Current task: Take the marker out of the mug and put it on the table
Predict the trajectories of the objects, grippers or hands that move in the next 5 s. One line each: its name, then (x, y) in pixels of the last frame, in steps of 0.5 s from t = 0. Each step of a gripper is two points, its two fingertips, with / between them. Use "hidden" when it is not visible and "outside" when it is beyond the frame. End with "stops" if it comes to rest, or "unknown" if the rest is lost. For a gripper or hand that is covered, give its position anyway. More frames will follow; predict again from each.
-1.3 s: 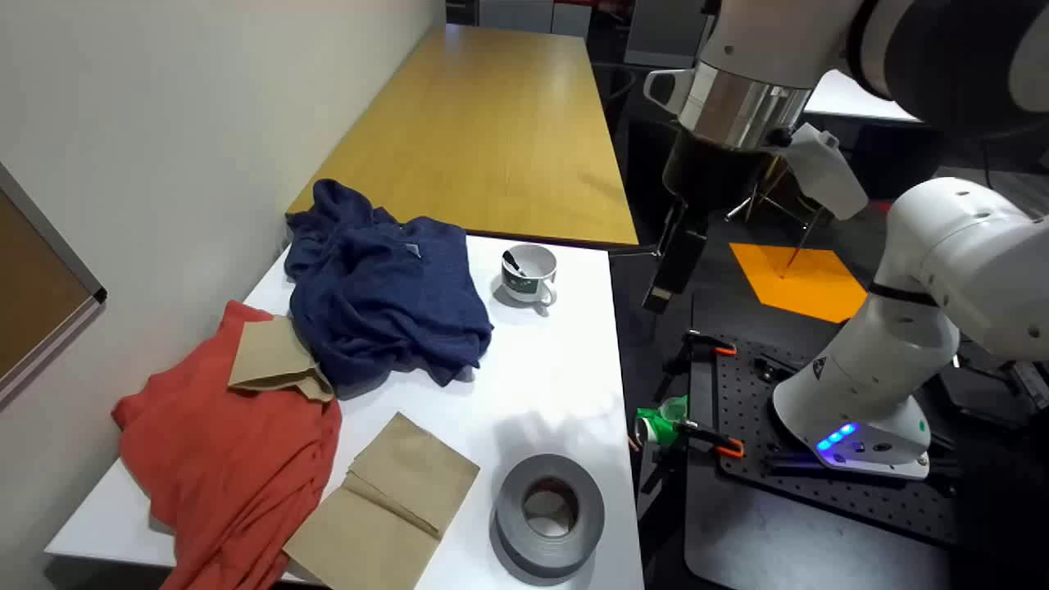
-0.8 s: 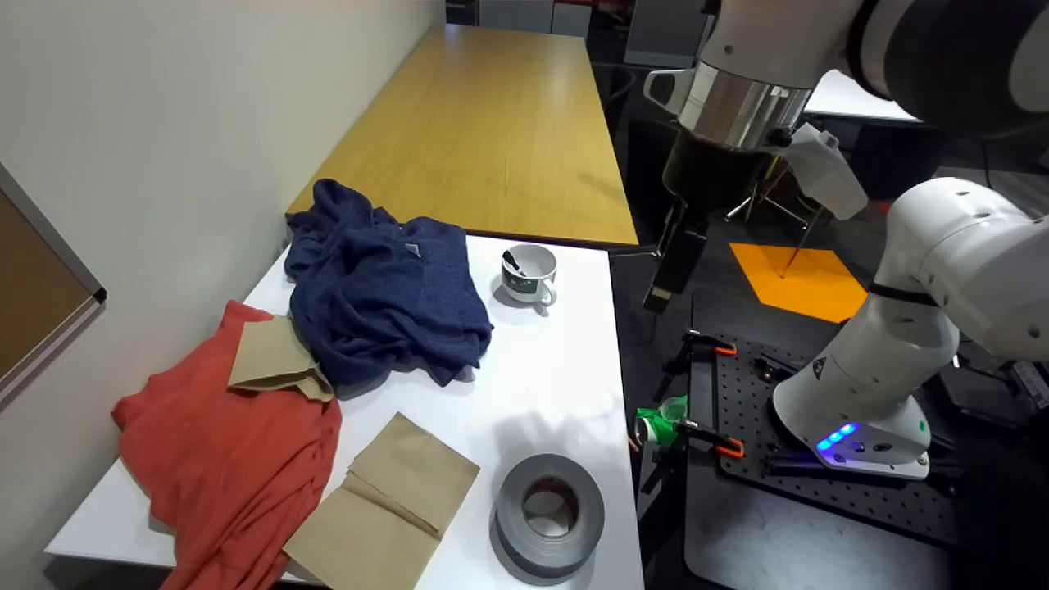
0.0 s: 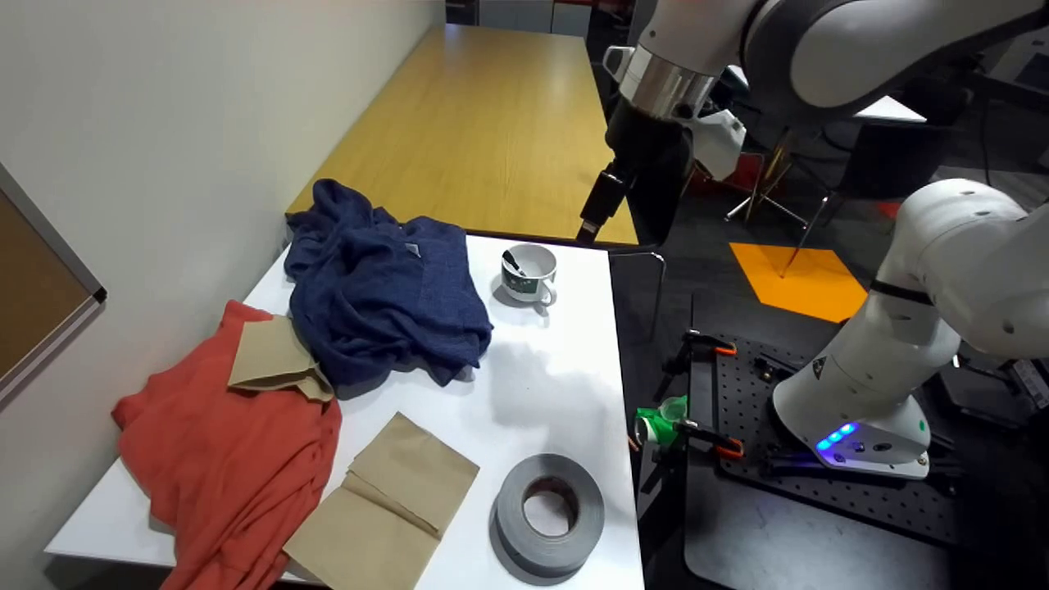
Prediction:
gripper: (603, 213)/(583, 240) (581, 217)/(559, 243) (576, 225)/(554, 251) (567, 223)/(545, 247) (554, 232)/(533, 256) (546, 235)/(525, 257) (540, 245)/(529, 257) (541, 252)/(530, 264) (534, 259)/(523, 271) (527, 264)/(517, 274) (521, 265)/(519, 268)

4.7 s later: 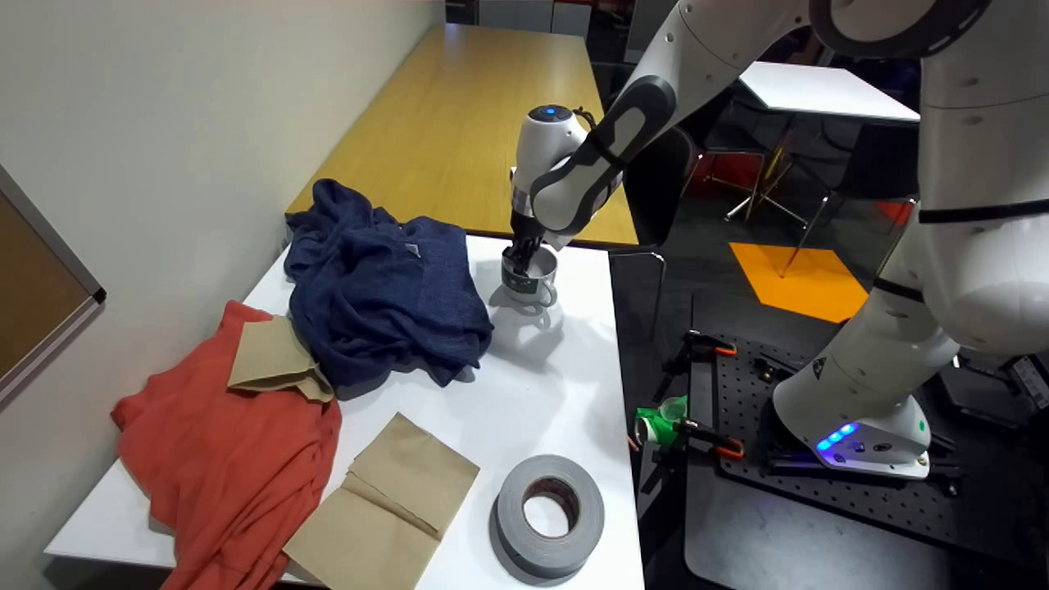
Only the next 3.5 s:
black marker: (521, 272) (522, 256) (527, 234) (527, 244) (533, 291) (541, 334) (549, 357) (546, 371)
gripper: (523, 267)/(518, 272) (521, 258)/(518, 260) (526, 224)/(523, 227) (522, 238)/(520, 241) (530, 289)/(528, 293) (537, 332)/(536, 336) (545, 348)/(543, 358) (544, 335)/(538, 365)

